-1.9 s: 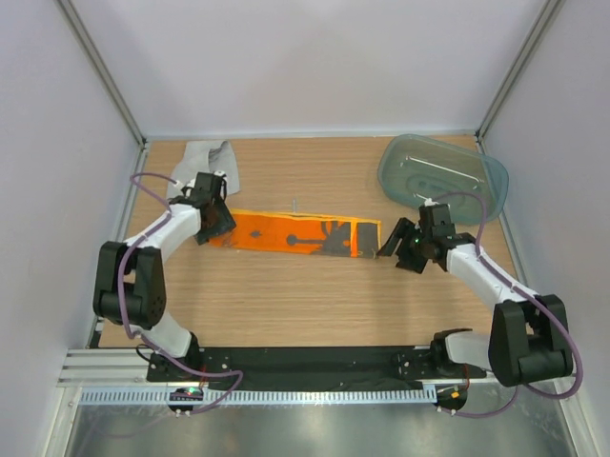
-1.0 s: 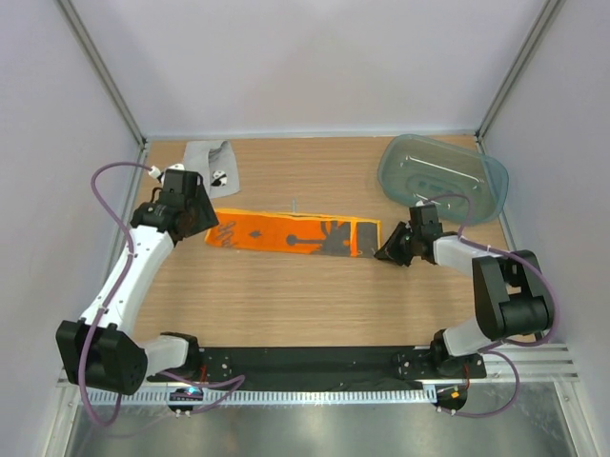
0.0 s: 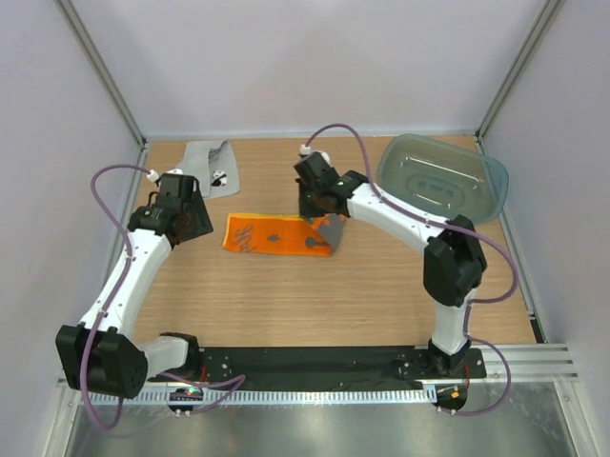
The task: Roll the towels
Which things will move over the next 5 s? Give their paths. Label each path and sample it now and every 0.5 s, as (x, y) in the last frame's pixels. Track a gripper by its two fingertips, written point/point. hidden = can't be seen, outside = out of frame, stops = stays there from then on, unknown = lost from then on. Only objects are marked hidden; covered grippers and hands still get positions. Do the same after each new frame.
orange and grey towel: (284, 234) (274, 234) (268, 234) (268, 234) (269, 233) (270, 232) (275, 237) (292, 253) stops
robot's left gripper: (182, 236)/(205, 229) (178, 238)/(201, 230) (178, 239)/(200, 231) (176, 239)/(199, 231) (187, 242)/(207, 235) (209, 248)/(231, 245) (226, 239)/(247, 238) (247, 244)/(264, 243) (256, 234)/(256, 234) (241, 236)/(250, 236) (259, 250)/(263, 250)
robot's right gripper: (303, 214)/(303, 214) (251, 216)/(251, 216) (234, 225)/(234, 225) (216, 248)/(240, 246) (276, 209)/(300, 213) (297, 245)/(316, 247) (315, 260)/(317, 260) (331, 275)/(332, 275) (331, 275)/(332, 275) (321, 273)/(341, 275) (328, 251)/(331, 251)

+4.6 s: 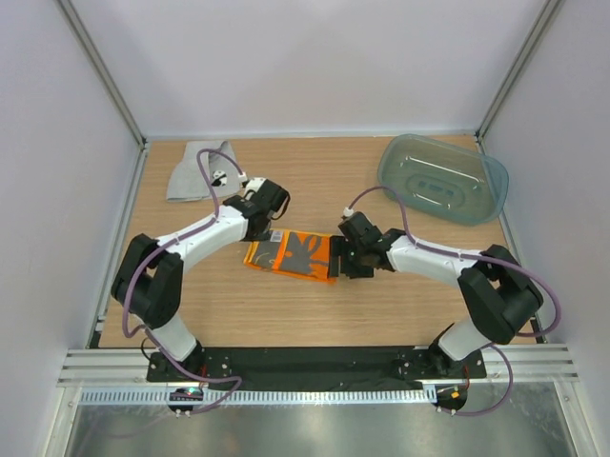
robot's left gripper: (247, 236)/(256, 236) (260, 256)/(262, 256) (257, 249)/(259, 249) (248, 239)/(258, 238) (256, 231)/(289, 232) (304, 264)/(327, 276) (315, 276)/(330, 287) (318, 278)/(332, 289) (322, 281)/(322, 281) (318, 286)/(318, 286) (308, 279)/(308, 280)
robot's right gripper: (329, 275)/(350, 276) (327, 245)/(329, 246) (334, 254)/(335, 254) (334, 250)/(348, 252) (348, 233)/(364, 235) (363, 240)/(381, 244) (370, 249)/(388, 253) (371, 249)/(389, 254) (363, 253)/(381, 257) (331, 261)/(348, 269) (333, 263)/(334, 264)

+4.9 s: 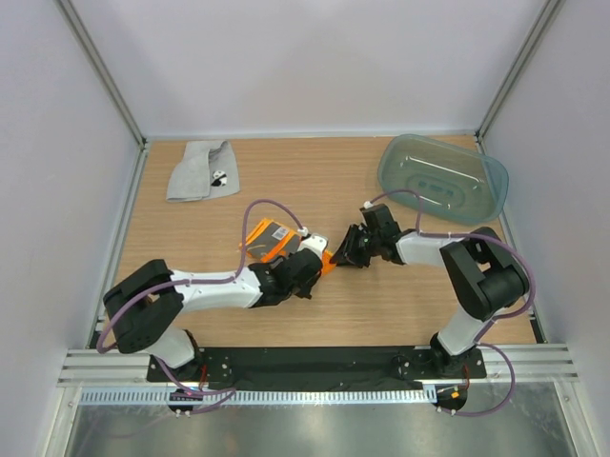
orange and grey towel: (287, 253) (287, 254) (285, 255) (278, 256) (275, 255) stops
robot's left gripper: (309, 282)/(309, 282) (301, 282)/(301, 282) (299, 281)/(299, 281) (284, 281)/(284, 281) (281, 281)/(281, 281) (281, 281)/(281, 281) (263, 280)/(268, 278) (263, 266)/(276, 265) (276, 269)/(288, 270) (268, 279)/(279, 280) (275, 279)/(281, 279)
robot's right gripper: (331, 261)/(335, 264) (340, 253)/(347, 256) (351, 232)/(362, 235) (323, 254)/(332, 254) (297, 270)/(302, 269) (299, 264)/(302, 264) (295, 262)/(298, 262) (295, 259)/(298, 259) (296, 259)/(299, 259) (295, 258)/(298, 258) (289, 241)/(297, 241)

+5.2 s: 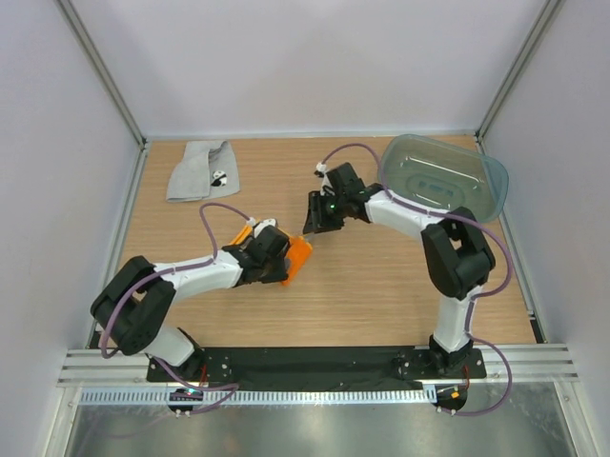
orange and grey towel: (272, 252) (277, 251) (277, 251) (277, 251) (276, 253) (276, 254) (277, 254) (286, 258) (295, 265) (287, 268) (276, 268)
robot's left gripper: (281, 276)/(286, 275) (291, 274)/(295, 273) (291, 275)/(297, 274) (282, 268)/(300, 270) (300, 264)/(319, 271) (297, 274)/(314, 281) (299, 275)/(303, 276) (309, 282)/(311, 282) (302, 272)/(304, 272) (299, 284)/(300, 282) (289, 279)/(290, 277)
robot's right gripper: (305, 231)/(315, 231) (312, 253)/(326, 256) (305, 254)/(309, 255) (308, 255)/(310, 256) (311, 258)/(313, 258) (311, 258)/(313, 259) (311, 256)/(313, 256) (321, 246)/(338, 249) (335, 229)/(360, 233) (315, 257)/(336, 261) (297, 272)/(316, 276)

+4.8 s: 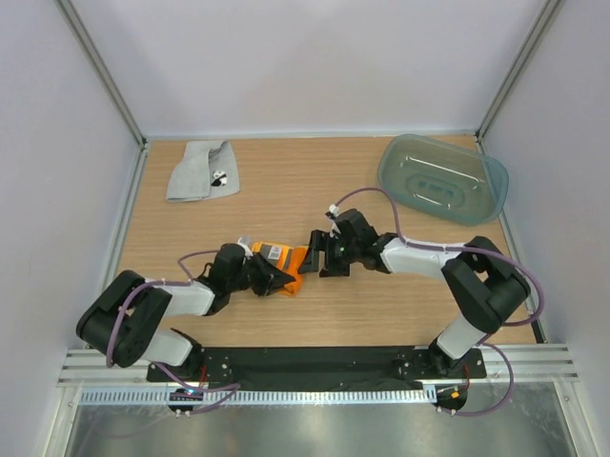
orange and grey towel: (278, 268) (272, 268) (272, 267) (274, 266) (281, 265) (289, 265) (292, 266) (292, 268) (295, 277) (296, 280) (291, 277)
robot's left gripper: (292, 280)/(293, 279) (288, 283)/(289, 281) (288, 283)/(288, 281) (273, 282)/(279, 277) (289, 277)/(300, 278) (301, 285)/(316, 289) (305, 286)/(320, 290) (313, 286)/(317, 287) (306, 300)/(310, 301) (300, 304)/(303, 305) (296, 297)/(298, 296)
robot's right gripper: (300, 271)/(320, 274) (288, 265)/(304, 269) (290, 268)/(294, 269) (297, 267)/(301, 267) (306, 267)/(310, 267) (309, 268)/(314, 268) (311, 269)/(319, 268) (306, 267)/(317, 266) (329, 249)/(348, 251) (335, 244)/(355, 250) (310, 274)/(328, 279)

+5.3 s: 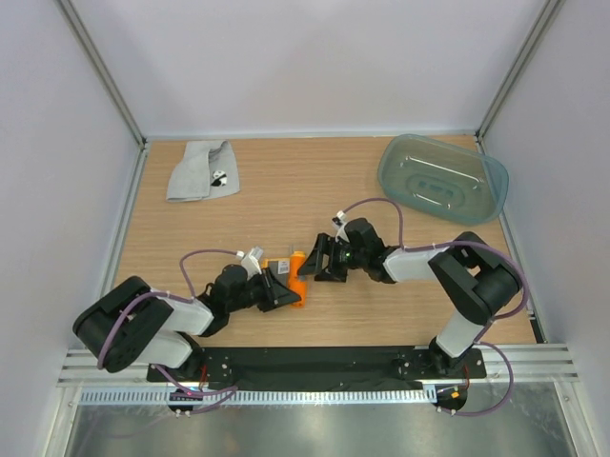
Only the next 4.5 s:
orange and grey towel: (288, 278) (288, 280) (292, 280) (297, 279) (300, 279) (300, 280) (301, 282) (298, 284) (292, 281) (287, 279)
robot's left gripper: (297, 297)/(299, 296) (295, 299)/(297, 298) (288, 287)/(298, 287) (302, 291)/(317, 297) (303, 291)/(315, 297) (306, 296)/(310, 297) (300, 299)/(304, 301) (300, 302)/(304, 304) (296, 299)/(299, 300) (289, 293)/(291, 293)
robot's right gripper: (298, 272)/(315, 278) (296, 278)/(299, 278) (304, 275)/(308, 275) (305, 276)/(310, 276) (310, 276)/(315, 276) (305, 275)/(316, 275) (315, 262)/(332, 264) (328, 242)/(355, 245) (319, 261)/(342, 266) (294, 280)/(313, 284)

